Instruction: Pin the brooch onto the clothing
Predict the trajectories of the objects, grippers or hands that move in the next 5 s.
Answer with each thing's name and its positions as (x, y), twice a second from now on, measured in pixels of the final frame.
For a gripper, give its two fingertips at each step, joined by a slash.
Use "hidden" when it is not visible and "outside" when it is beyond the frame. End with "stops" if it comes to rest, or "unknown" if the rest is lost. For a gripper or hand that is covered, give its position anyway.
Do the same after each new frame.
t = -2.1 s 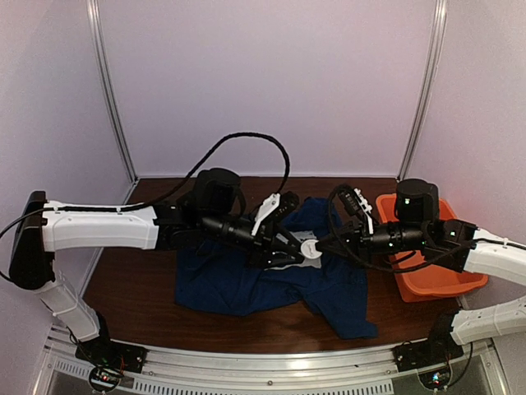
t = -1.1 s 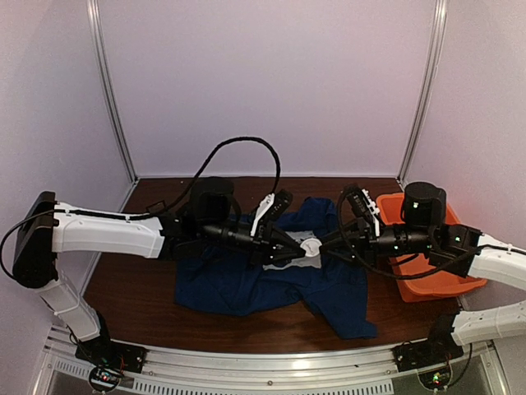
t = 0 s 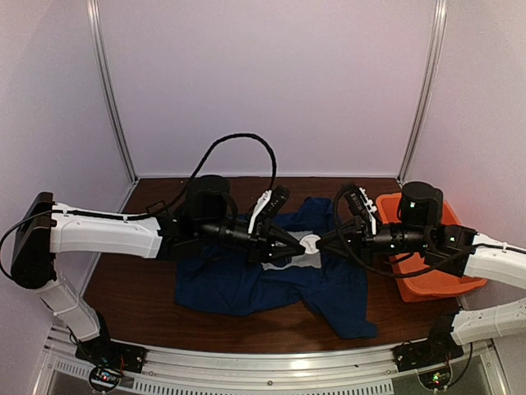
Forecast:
round white brooch: (311, 244) (311, 244) (315, 246) (316, 249) (315, 252) (314, 254) (313, 255) (313, 255) (312, 253) (312, 251) (315, 248)
robot's left gripper: (304, 250)/(304, 250) (303, 245)/(303, 256) (291, 225)/(294, 254) (292, 220)/(294, 252) (304, 230)/(305, 256) (306, 233)/(307, 258) (306, 232)/(306, 256) (307, 236)/(307, 258) (309, 243)/(309, 258) (310, 246)/(311, 254) (308, 240)/(310, 259)
robot's right gripper: (316, 243)/(316, 242) (317, 243)/(317, 243) (323, 246)/(323, 246) (323, 248)/(323, 248) (320, 252)/(320, 252) (319, 254)/(319, 254) (318, 254)/(318, 254) (318, 254)/(318, 254) (317, 255)/(317, 255) stops

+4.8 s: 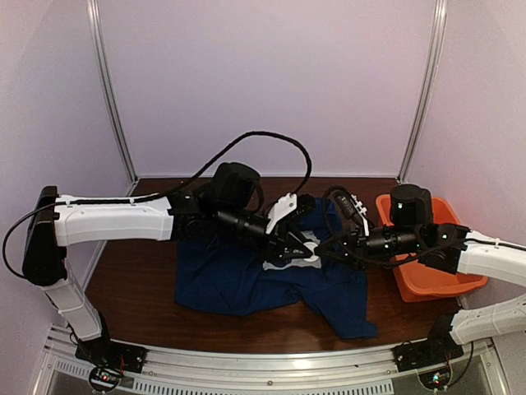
round white brooch: (311, 252) (320, 244) (328, 236) (341, 229) (355, 223) (360, 221) (362, 220) (362, 221) (359, 223) (355, 225) (355, 225)
robot's left gripper: (310, 247)/(310, 254) (296, 222)/(302, 253) (277, 211)/(293, 238) (280, 220)/(298, 242) (284, 223)/(303, 242) (279, 222)/(299, 241) (275, 217)/(297, 235) (270, 213)/(294, 230) (269, 214)/(293, 231) (263, 214)/(288, 231) (264, 212)/(289, 229)
robot's right gripper: (314, 253)/(314, 253) (317, 254)/(317, 254) (330, 237)/(330, 237) (346, 228)/(346, 228) (358, 224)/(358, 224) (364, 222)/(364, 222) (365, 221)/(365, 221) (365, 221)/(365, 221) (364, 221)/(364, 221) (358, 226)/(358, 226) (358, 226)/(358, 226)

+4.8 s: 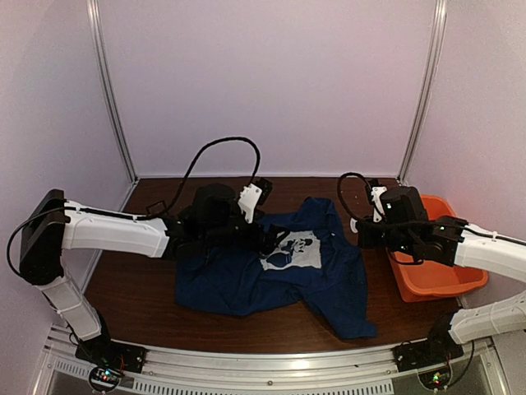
round white brooch: (355, 225) (355, 225) (355, 225) (355, 225) (355, 225) (353, 226) (353, 226) (347, 230) (344, 231) stops
robot's left gripper: (263, 214)/(288, 231) (264, 212)/(289, 229) (264, 211)/(290, 228) (264, 211)/(290, 229) (262, 211)/(288, 229) (255, 207)/(282, 226) (243, 204)/(270, 222) (259, 194)/(280, 217) (266, 232)/(279, 255) (280, 234)/(291, 257) (289, 231)/(297, 247)
robot's right gripper: (358, 225)/(358, 225) (358, 226)/(358, 226) (358, 226)/(358, 226) (358, 226)/(358, 226) (358, 226)/(358, 226) (357, 227)/(357, 227) (355, 227)/(355, 227) (349, 227)/(349, 227) (347, 232)/(347, 232) stops

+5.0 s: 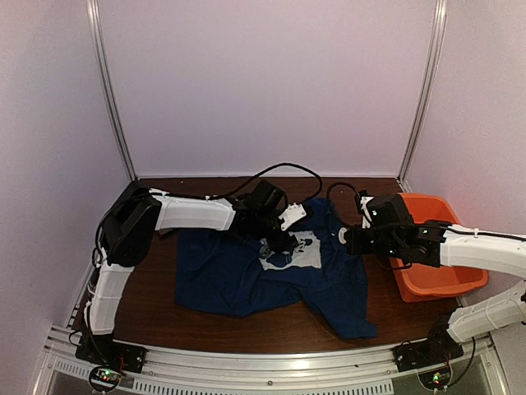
round white brooch: (344, 235) (343, 236) (342, 237) (337, 236) (332, 240) (327, 242) (320, 242) (314, 242) (311, 241) stops
robot's left gripper: (289, 231)/(297, 246) (290, 242)/(294, 250) (292, 246)/(292, 246) (293, 248)/(293, 248) (295, 245)/(295, 245) (295, 243)/(295, 243) stops
robot's right gripper: (346, 236)/(346, 236) (346, 236)/(346, 236) (345, 239)/(345, 239) (340, 236)/(340, 236) (335, 240)/(335, 240) (330, 244)/(330, 244) (321, 244)/(321, 244) (315, 242)/(315, 242) (313, 239)/(313, 239) stops

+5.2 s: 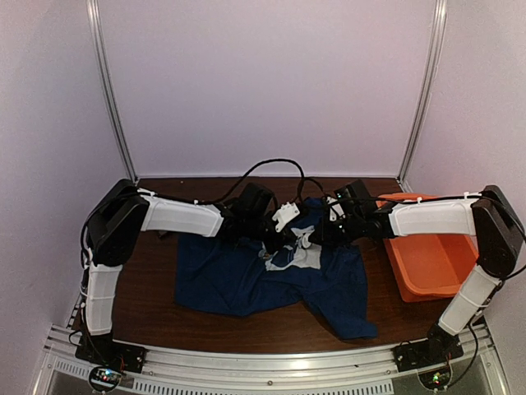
round white brooch: (307, 240) (307, 241) (306, 244) (312, 237) (319, 226) (312, 232) (309, 234) (307, 235) stops
robot's right gripper: (310, 240)/(310, 240) (310, 240)/(310, 240) (309, 243)/(309, 243) (313, 241)/(313, 241) (322, 225)/(322, 225) (313, 233)/(313, 233) (309, 235)/(309, 235) (307, 235)/(307, 235) (303, 237)/(303, 237) (304, 236)/(304, 236) (306, 242)/(306, 242)

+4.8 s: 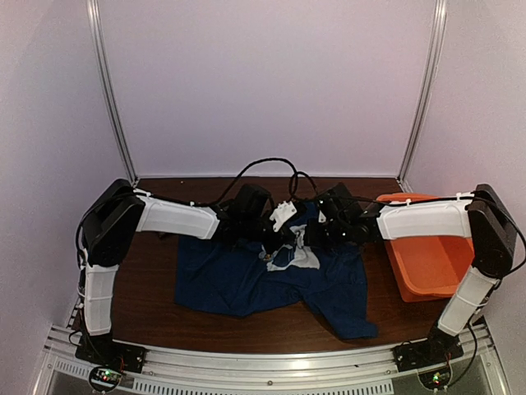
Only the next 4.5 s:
round white brooch: (305, 238) (307, 238) (305, 233) (302, 235) (300, 236) (300, 239) (300, 243) (301, 246) (305, 252) (302, 256)
robot's left gripper: (294, 238)/(294, 238) (294, 237)/(294, 237) (295, 237)/(295, 237) (295, 237)/(295, 237) (294, 237)/(294, 237) (292, 237)/(292, 237) (293, 236)/(293, 236) (290, 232)/(295, 241) (274, 224)/(286, 250) (285, 231)/(288, 261)
robot's right gripper: (305, 239)/(305, 239) (309, 239)/(309, 239) (308, 232)/(308, 232) (305, 232)/(305, 232) (301, 234)/(301, 234) (300, 237)/(300, 237) (301, 240)/(301, 240) (303, 245)/(303, 245) (307, 251)/(307, 251) (304, 256)/(304, 256)

